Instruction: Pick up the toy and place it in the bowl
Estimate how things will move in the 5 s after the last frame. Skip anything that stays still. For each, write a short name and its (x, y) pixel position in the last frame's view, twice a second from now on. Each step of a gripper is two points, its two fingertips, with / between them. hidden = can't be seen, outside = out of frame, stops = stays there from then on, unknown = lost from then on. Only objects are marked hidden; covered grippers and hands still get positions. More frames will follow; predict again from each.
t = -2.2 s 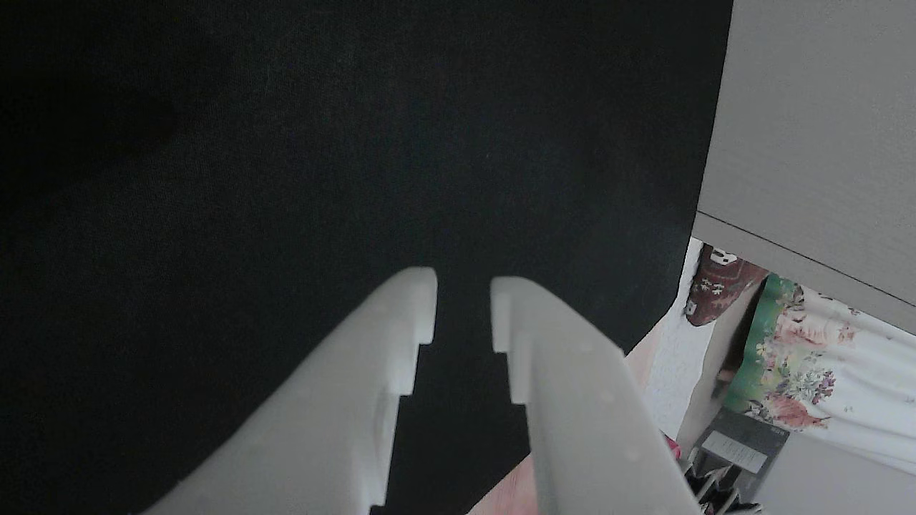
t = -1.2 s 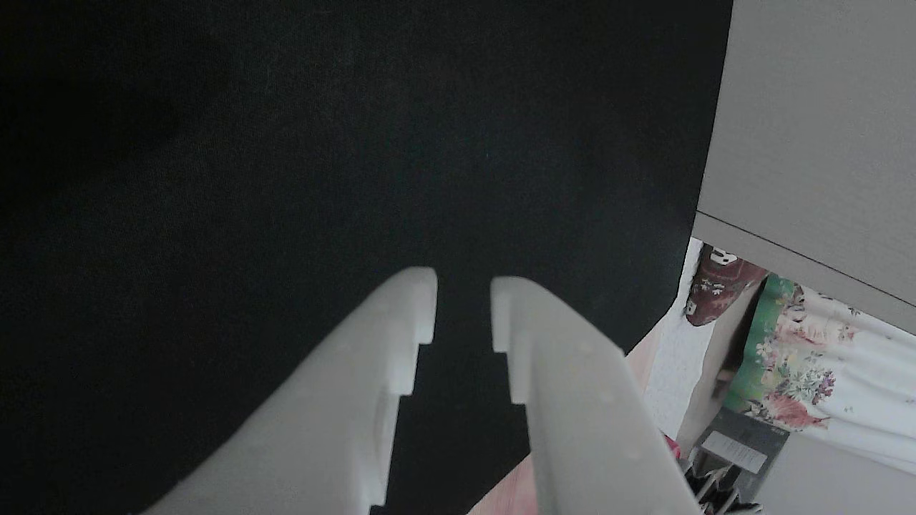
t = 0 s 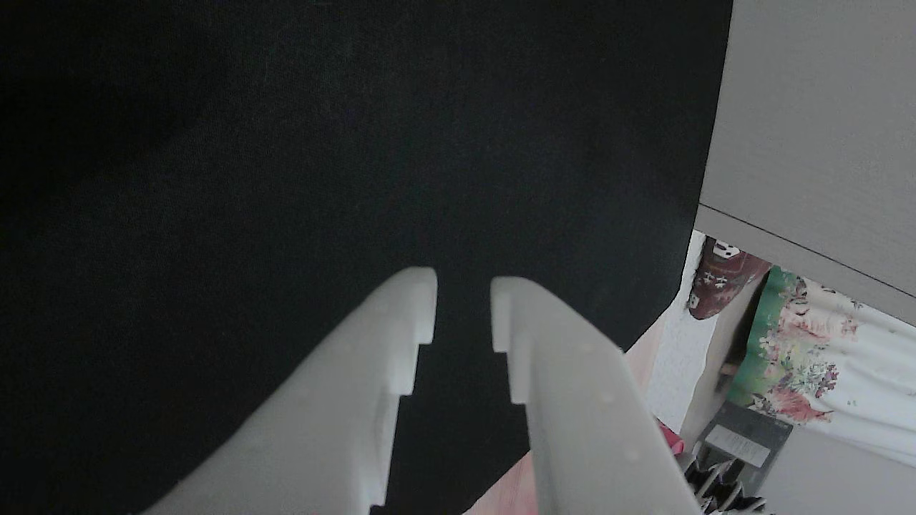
pink toy meat block: hidden hidden hidden hidden hidden hidden hidden hidden hidden (402, 169) (438, 172)

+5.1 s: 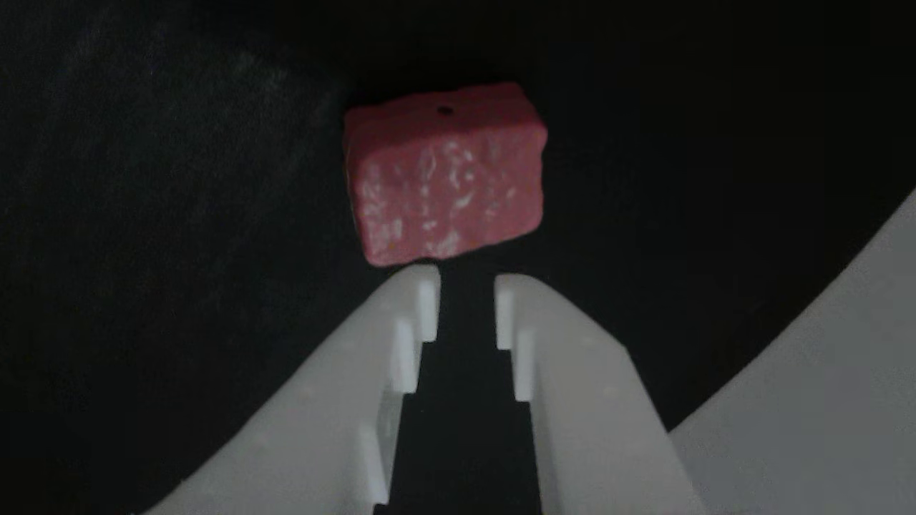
pink toy meat block: (445, 173) (442, 183) (460, 194) (565, 208) (637, 272) (648, 310) (552, 319) stops
white gripper: (426, 267)/(508, 278) (426, 267)/(514, 277) (426, 267)/(561, 279) (426, 267)/(773, 294) (426, 267)/(816, 298) (426, 267)/(816, 298) (421, 266)/(686, 285) (420, 266)/(684, 285) (419, 266)/(683, 286) (419, 267)/(683, 287) (420, 268)/(667, 287)

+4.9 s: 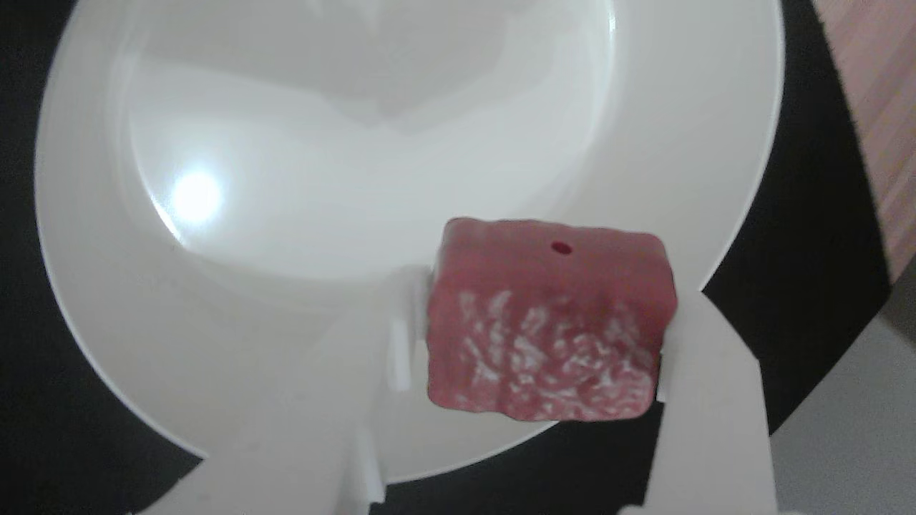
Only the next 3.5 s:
white gripper: (419, 267)/(683, 288) (421, 271)/(607, 286) (423, 274)/(530, 284) (424, 272)/(510, 282) stops

